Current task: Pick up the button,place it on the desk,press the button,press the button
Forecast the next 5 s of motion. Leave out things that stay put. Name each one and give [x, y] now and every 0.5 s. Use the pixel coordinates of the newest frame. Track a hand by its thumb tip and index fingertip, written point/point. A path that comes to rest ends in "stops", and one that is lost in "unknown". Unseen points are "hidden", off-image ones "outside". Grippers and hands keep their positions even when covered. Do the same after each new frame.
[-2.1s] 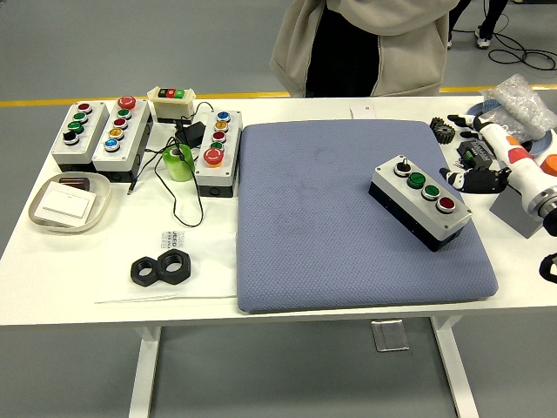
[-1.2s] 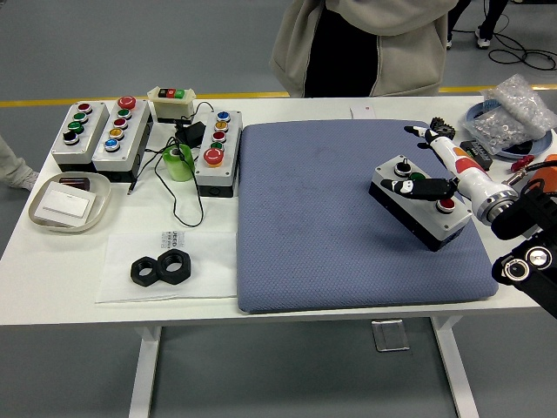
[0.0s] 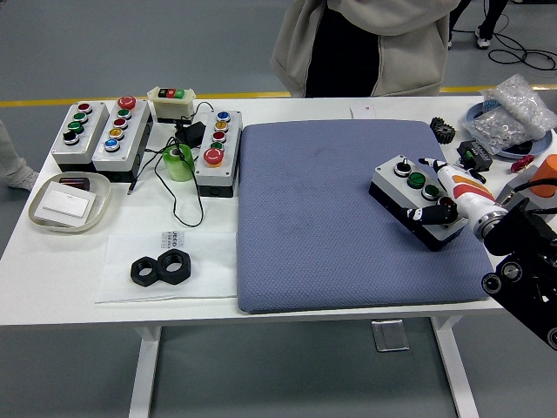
grey four-button control box: [419, 203] [419, 203] [422, 201] [425, 200] [410, 206] [403, 212] [404, 216] stops
white and black robot hand: [401, 212]/[420, 160] [401, 209]/[421, 160] [403, 208]/[421, 163] [406, 207]/[423, 163] [397, 217]/[401, 170] [395, 227]/[385, 177] [400, 232]/[381, 183] [404, 236]/[377, 188] [405, 238]/[375, 191] [406, 235]/[378, 187] [408, 236]/[380, 187]

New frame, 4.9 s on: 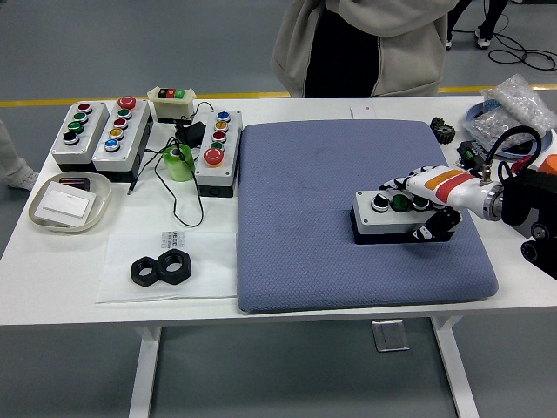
white and black robot hand: [407, 236]/[379, 187] [413, 238]/[381, 185] [409, 241]/[379, 185] [407, 221]/[383, 162] [415, 201]/[400, 137] [428, 185]/[423, 128] [436, 186]/[437, 149] [437, 205]/[439, 179] [435, 217]/[439, 195] stops

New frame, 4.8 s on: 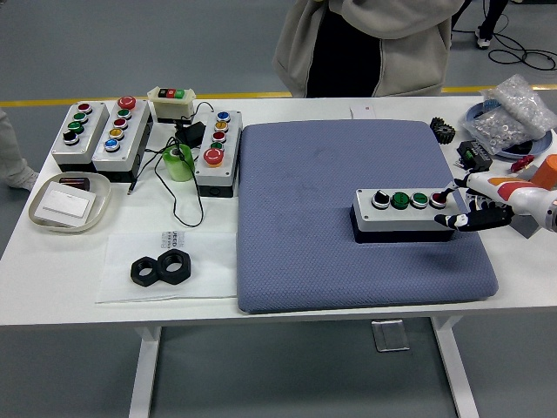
white and black robot hand: [436, 219]/[441, 196] [434, 222]/[440, 200] [428, 216]/[430, 194] [420, 212]/[421, 190] [415, 215]/[416, 194] [414, 223]/[419, 197] [415, 220]/[416, 196] [431, 190]/[433, 165] [458, 125]/[469, 81] [479, 105]/[497, 60] [525, 73]/[538, 36]

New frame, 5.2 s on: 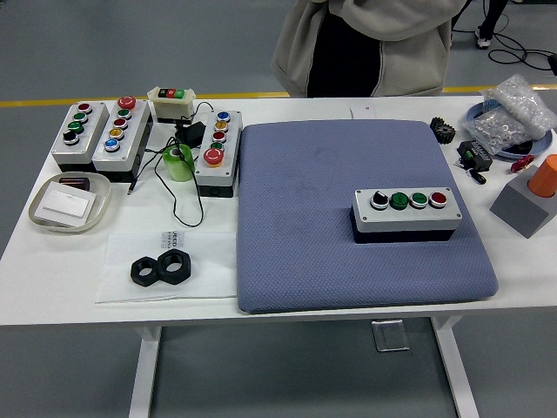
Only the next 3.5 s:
white and black robot hand: [550, 57]/[555, 26] outside outside [555, 157]/[554, 118] [555, 159]/[547, 121] [555, 162]/[537, 123] stops

